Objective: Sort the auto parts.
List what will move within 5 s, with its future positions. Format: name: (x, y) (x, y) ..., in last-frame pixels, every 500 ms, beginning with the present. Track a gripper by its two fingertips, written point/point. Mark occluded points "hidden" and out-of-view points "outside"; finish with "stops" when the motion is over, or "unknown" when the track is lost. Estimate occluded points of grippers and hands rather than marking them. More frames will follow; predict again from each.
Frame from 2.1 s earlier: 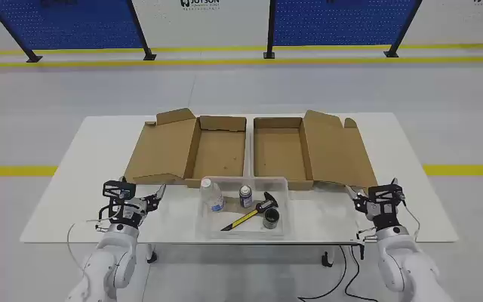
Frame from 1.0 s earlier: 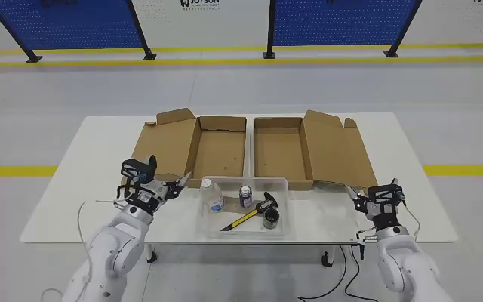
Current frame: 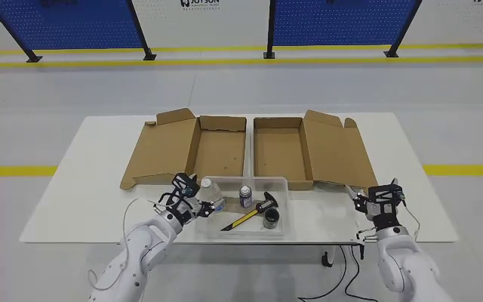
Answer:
clear plastic bottle: (212, 195) (213, 195) (214, 195) (219, 195) (220, 192) (221, 193) (222, 195) (219, 173) (220, 150) (211, 146) (208, 148)
robot's left gripper: (193, 174)/(225, 201) (200, 178)/(231, 205) (202, 179)/(232, 205) (210, 182)/(230, 199) (212, 181)/(229, 195) (214, 175)/(230, 193) (217, 179)/(233, 201) (211, 159)/(230, 177) (209, 140)/(230, 152) (200, 138)/(220, 145) (195, 138)/(214, 144)

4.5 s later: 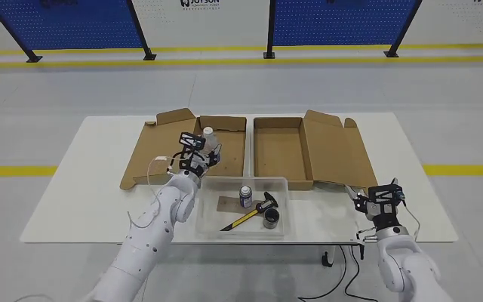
clear plastic bottle: (211, 146) (208, 148) (205, 150) (205, 154) stops
robot's left gripper: (200, 138)/(220, 145) (195, 138)/(214, 144) (194, 140)/(213, 146) (187, 141)/(219, 152) (179, 133)/(216, 146) (200, 149)/(235, 176) (226, 176)/(256, 210) (233, 179)/(259, 207) (230, 178)/(252, 200) (233, 179)/(254, 199) (240, 183)/(252, 195)

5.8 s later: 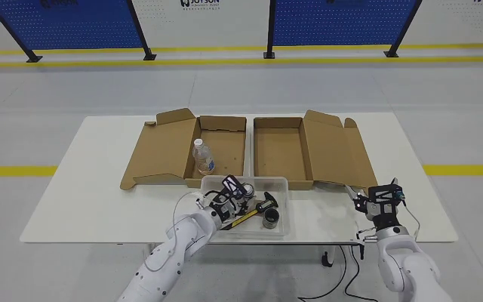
small blue can with white cap: (246, 194) (240, 197) (236, 184) (235, 167) (235, 162) (235, 165) (235, 169) (234, 172) stops
robot's left gripper: (243, 184)/(254, 196) (239, 186)/(250, 200) (232, 175)/(244, 188) (236, 154)/(249, 164) (227, 151)/(239, 159) (230, 159)/(241, 167) (230, 165)/(242, 173) (223, 164)/(243, 178) (215, 157)/(246, 179) (215, 148)/(249, 171) (216, 171)/(248, 201)

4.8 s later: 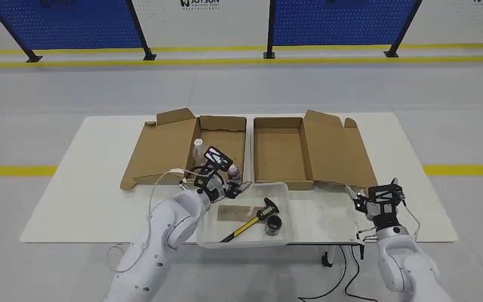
dark cylindrical jar: (273, 225) (273, 225) (273, 225) (273, 225) (273, 225) (273, 225) (272, 225) (270, 222) (271, 217) (275, 210) (266, 202)
robot's left gripper: (216, 158)/(251, 184) (212, 183)/(243, 214) (216, 182)/(248, 213) (244, 186)/(278, 213) (251, 197)/(282, 222) (254, 202)/(277, 220) (256, 207)/(274, 221) (259, 211)/(272, 222) (266, 213)/(268, 214) (269, 203)/(271, 204) (272, 207)/(273, 208)

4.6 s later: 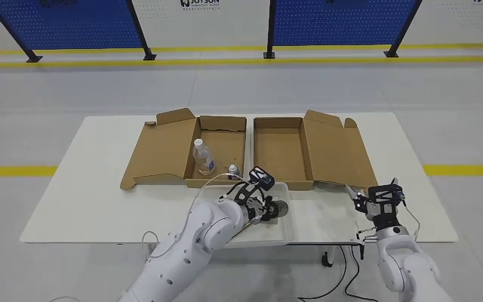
dark cylindrical jar: (276, 209) (264, 200) (251, 191) (231, 179) (217, 175) (216, 172) stops
robot's left gripper: (271, 203)/(273, 204) (274, 209)/(275, 211) (267, 203)/(269, 204) (223, 175)/(225, 176) (210, 173)/(211, 173) (210, 170)/(211, 170) (209, 170)/(211, 170) (209, 167)/(211, 168) (210, 169)/(212, 169) (208, 168)/(215, 169) (208, 160)/(223, 162)

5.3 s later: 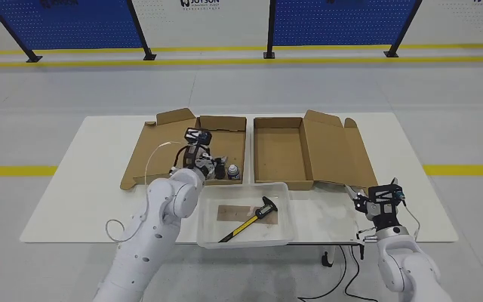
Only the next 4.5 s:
robot's left gripper: (207, 153)/(228, 158) (175, 156)/(217, 162) (143, 182)/(190, 182) (127, 199)/(178, 194) stops
robot's right gripper: (345, 185)/(394, 179) (345, 185)/(394, 179) (345, 185)/(394, 179) (345, 185)/(394, 179) (340, 183)/(390, 174) (303, 184)/(339, 149) (300, 171)/(327, 130) (299, 172)/(323, 130) (283, 186)/(296, 139) (264, 218)/(265, 172)

